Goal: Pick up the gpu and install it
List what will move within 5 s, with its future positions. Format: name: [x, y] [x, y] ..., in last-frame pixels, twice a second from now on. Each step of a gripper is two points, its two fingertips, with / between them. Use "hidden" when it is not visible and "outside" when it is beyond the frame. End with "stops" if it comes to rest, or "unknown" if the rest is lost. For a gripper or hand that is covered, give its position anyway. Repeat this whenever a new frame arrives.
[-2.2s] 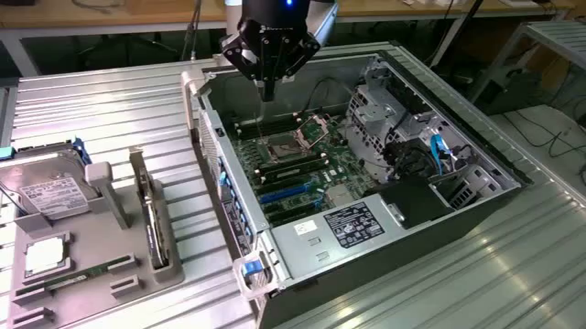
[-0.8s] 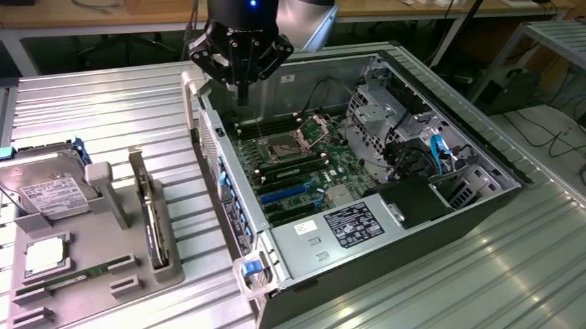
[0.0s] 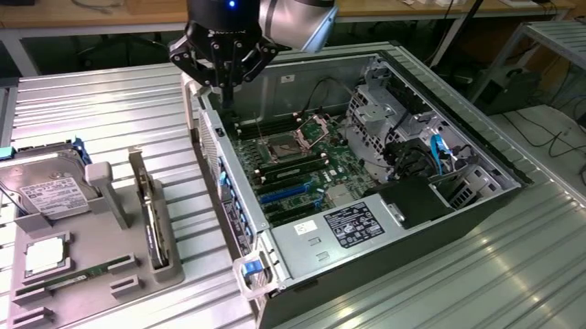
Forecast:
gripper: [227, 104]/[226, 104] [226, 106]/[225, 106] [226, 110]/[226, 110] [226, 114]/[226, 114] [224, 117]/[224, 117] [221, 118]/[221, 118] [216, 120]/[215, 120] [210, 123]/[209, 123] [199, 126]/[199, 126] [189, 128]/[189, 128] [178, 132]/[177, 132]

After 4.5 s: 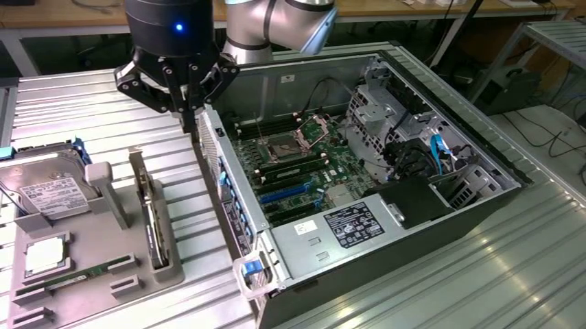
gripper: [189, 128]/[189, 128] [178, 132]/[177, 132] [163, 137]/[162, 137] [151, 143]/[150, 143] [142, 151]/[141, 151] [130, 155]/[129, 155] [120, 159]/[119, 159] stops

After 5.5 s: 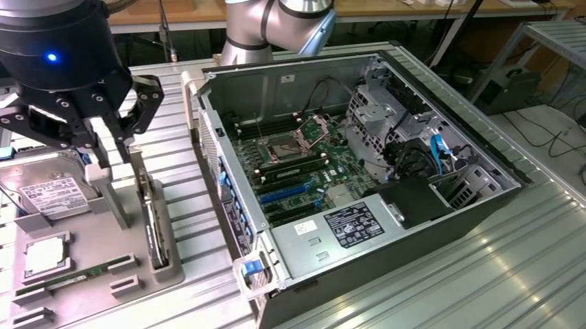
gripper: [121, 159]/[112, 161] [131, 156]/[100, 163] [137, 154]/[93, 164] [136, 157]/[94, 169] [136, 161]/[93, 172] [135, 165]/[93, 176] [135, 168]/[93, 179] [136, 172]/[95, 183] [139, 174]/[98, 185] [142, 176]/[102, 187] [143, 179]/[104, 190]

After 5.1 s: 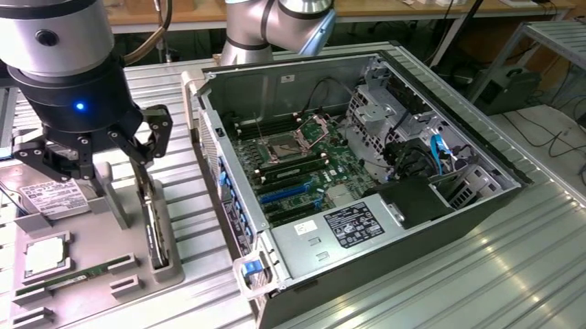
gripper: [143, 179]/[104, 190] [144, 181]/[105, 192] [145, 183]/[106, 194] [146, 186]/[108, 197] [147, 188]/[109, 199] [148, 190]/[111, 201] [149, 192]/[112, 203] [149, 193]/[113, 204] [150, 195]/[114, 206] [151, 197]/[115, 208] [153, 198]/[117, 209]

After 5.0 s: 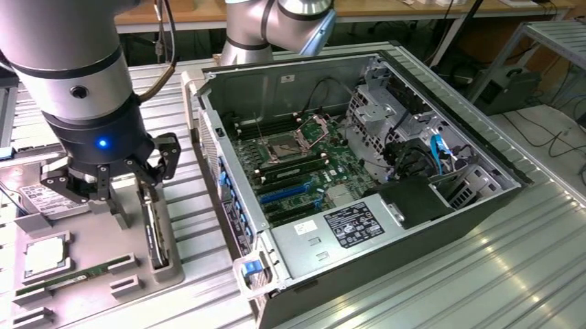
gripper: [153, 198]/[117, 209] [151, 200]/[116, 211] [153, 203]/[117, 213] [155, 204]/[120, 214] [157, 206]/[122, 216] [159, 211]/[124, 220] [161, 214]/[127, 223] [162, 218]/[129, 226] [164, 221]/[131, 229] [169, 222]/[136, 230] [170, 225]/[138, 233]

